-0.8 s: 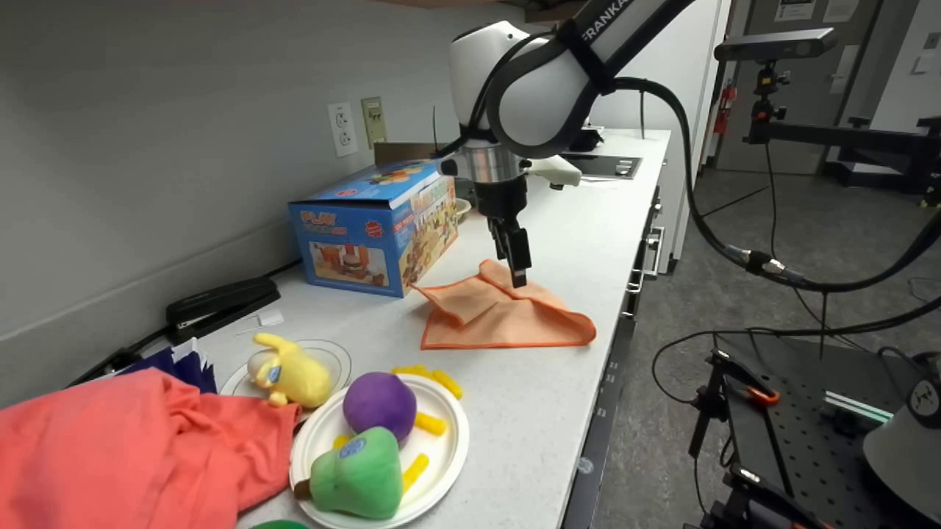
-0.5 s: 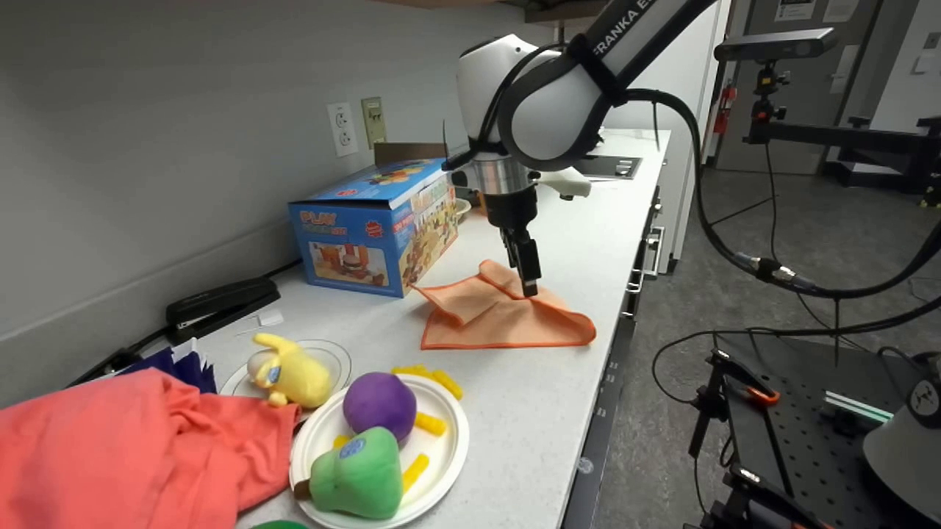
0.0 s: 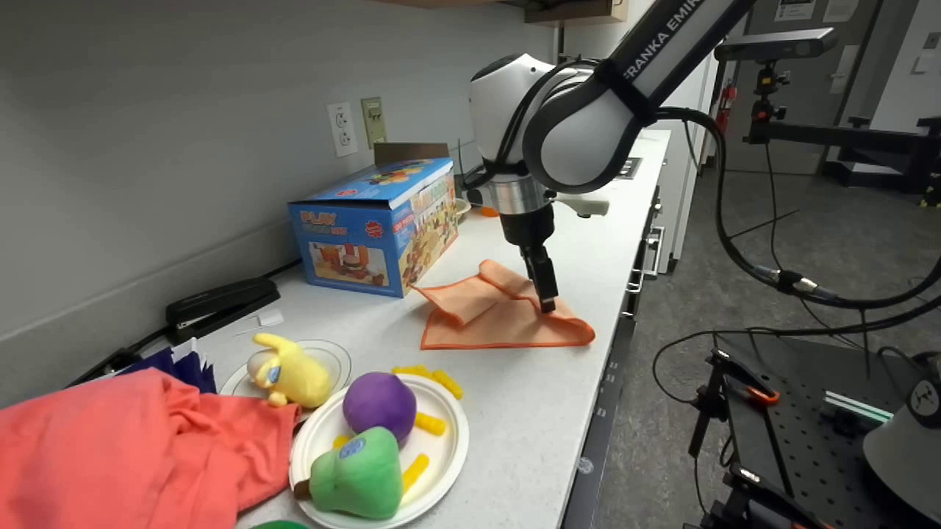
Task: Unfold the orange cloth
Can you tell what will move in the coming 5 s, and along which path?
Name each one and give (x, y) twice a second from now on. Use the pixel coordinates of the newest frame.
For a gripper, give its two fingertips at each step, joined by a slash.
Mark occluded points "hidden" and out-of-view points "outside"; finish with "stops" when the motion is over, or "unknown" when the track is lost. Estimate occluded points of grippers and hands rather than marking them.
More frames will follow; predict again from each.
gripper: (533, 276)/(547, 307) (532, 275)/(546, 311) (541, 276)/(552, 314) (547, 261)/(551, 300) (561, 243)/(551, 278) (572, 243)/(554, 273) (592, 248)/(569, 275) (601, 259)/(573, 286) (588, 220)/(562, 249) (557, 196)/(537, 222) (519, 218)/(507, 244)

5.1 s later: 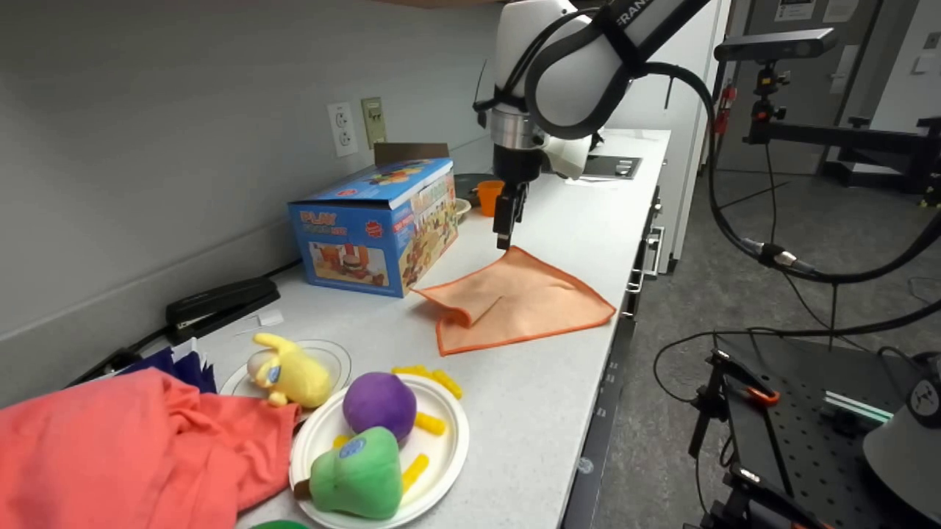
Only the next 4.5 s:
gripper: (514, 221)/(503, 247) (489, 240)/(479, 267) (468, 253)/(457, 281) (449, 273)/(433, 303) (453, 257)/(437, 286) (464, 245)/(448, 273) (475, 237)/(458, 265) (486, 224)/(469, 252) (512, 217)/(496, 245) (523, 215)/(508, 244)

